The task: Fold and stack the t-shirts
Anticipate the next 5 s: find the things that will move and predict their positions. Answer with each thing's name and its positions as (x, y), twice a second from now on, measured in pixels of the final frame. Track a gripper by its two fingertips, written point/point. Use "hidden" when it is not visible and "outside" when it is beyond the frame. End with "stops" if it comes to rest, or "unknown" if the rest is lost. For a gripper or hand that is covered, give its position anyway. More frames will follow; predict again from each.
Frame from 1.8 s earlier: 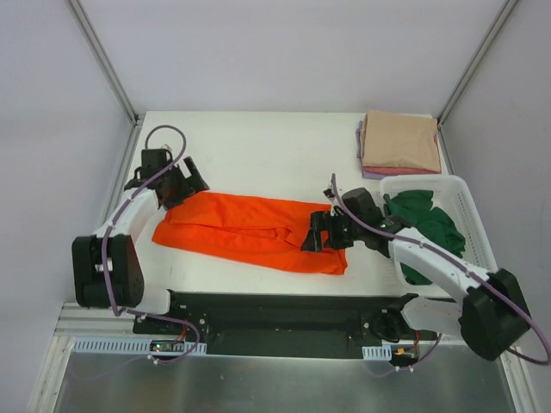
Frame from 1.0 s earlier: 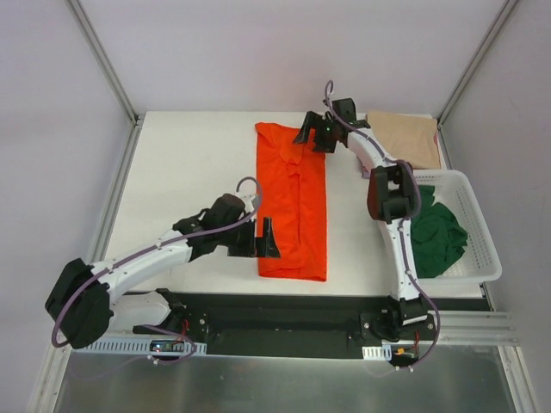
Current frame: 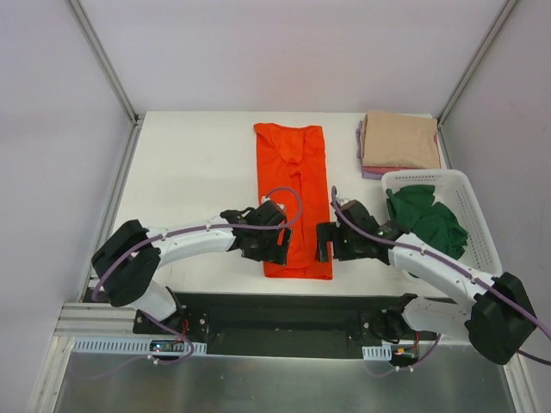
orange t-shirt: (294, 201) (293, 201) (290, 206) (286, 211) (285, 193) (284, 176) (284, 171) stops
robot's left gripper: (262, 259)/(285, 264) (267, 266)/(273, 267) (255, 272)/(256, 273) (257, 273)/(257, 273) (260, 214)/(261, 214) (259, 186)/(260, 186) (244, 180)/(268, 173) (224, 197)/(250, 189) (224, 202)/(250, 193) (243, 208)/(253, 204) (250, 206)/(251, 206)
robot's right gripper: (317, 258)/(342, 255) (319, 273)/(327, 274) (325, 283)/(325, 283) (312, 282)/(312, 282) (309, 219)/(309, 219) (311, 192)/(311, 192) (301, 176)/(320, 176) (268, 206)/(287, 200) (275, 170)/(295, 167) (299, 212)/(315, 193) (305, 227)/(315, 207)

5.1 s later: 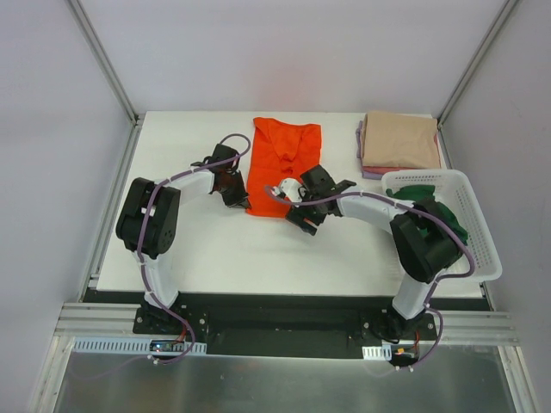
orange t-shirt: (284, 169) (284, 169) (282, 192) (267, 244) (263, 252) (268, 243) (276, 235) (280, 233) (281, 234) (284, 233) (293, 227)
robot's left gripper: (250, 206)/(251, 206) (250, 206)/(251, 206) (235, 217)/(236, 217) (211, 229)/(212, 228) (224, 214)/(225, 214) (255, 197)/(256, 196) (277, 189)/(277, 189) (280, 190)/(301, 187) (251, 181)/(278, 177) (205, 207)/(233, 196) (224, 205)/(250, 196)
robot's right gripper: (305, 229)/(314, 210) (310, 220)/(313, 215) (291, 247)/(291, 247) (262, 287)/(262, 287) (279, 275)/(279, 275) (295, 262)/(295, 262) (308, 252)/(308, 252) (310, 256)/(317, 257) (302, 238)/(322, 230) (261, 212)/(283, 206) (290, 205)/(313, 203)

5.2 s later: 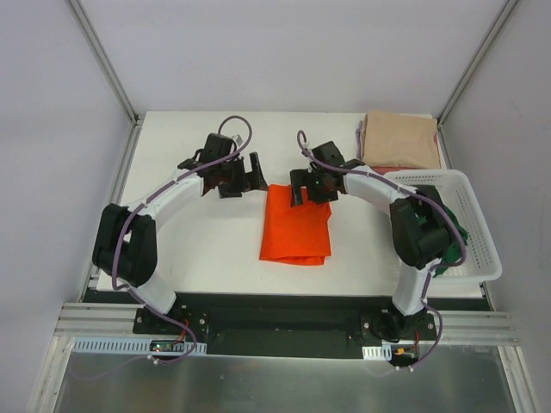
orange t-shirt: (297, 225) (298, 225) (304, 219) (310, 215) (312, 213) (311, 213) (310, 214) (307, 218) (304, 221) (304, 221) (302, 216)
robot's left gripper: (242, 194)/(267, 187) (272, 183)/(293, 176) (282, 193)/(302, 184) (274, 211)/(283, 209) (268, 258)/(291, 253) (284, 211)/(309, 214) (277, 224)/(300, 223) (268, 239)/(293, 237) (239, 226)/(266, 224) (229, 230)/(257, 226) (224, 230)/(251, 224)
robot's right gripper: (292, 205)/(316, 202) (298, 196)/(321, 197) (308, 194)/(330, 197) (292, 182)/(312, 181) (265, 192)/(284, 185) (298, 171)/(321, 171) (309, 188)/(330, 194) (298, 192)/(322, 187) (327, 207)/(354, 205) (321, 214)/(343, 218) (320, 214)/(320, 214)

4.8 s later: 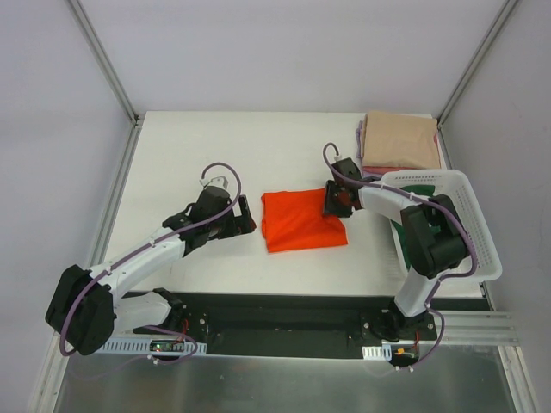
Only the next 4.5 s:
orange t-shirt: (303, 220) (301, 209) (337, 168) (368, 135) (375, 124) (388, 131) (396, 135) stops
robot's left gripper: (227, 230)/(254, 224) (214, 232)/(241, 223) (201, 230)/(229, 220) (193, 231)/(222, 220) (190, 233)/(219, 221) (189, 232)/(218, 220) (190, 230)/(218, 219) (188, 224)/(217, 212) (187, 223)/(215, 211) unknown
robot's right gripper: (324, 215)/(332, 216) (319, 196)/(319, 196) (354, 148)/(354, 148) (375, 119)/(375, 119) (389, 99)/(389, 99) (412, 114)/(412, 114) (423, 124)/(424, 124) (412, 123)/(441, 127) (373, 178)/(401, 184) unknown

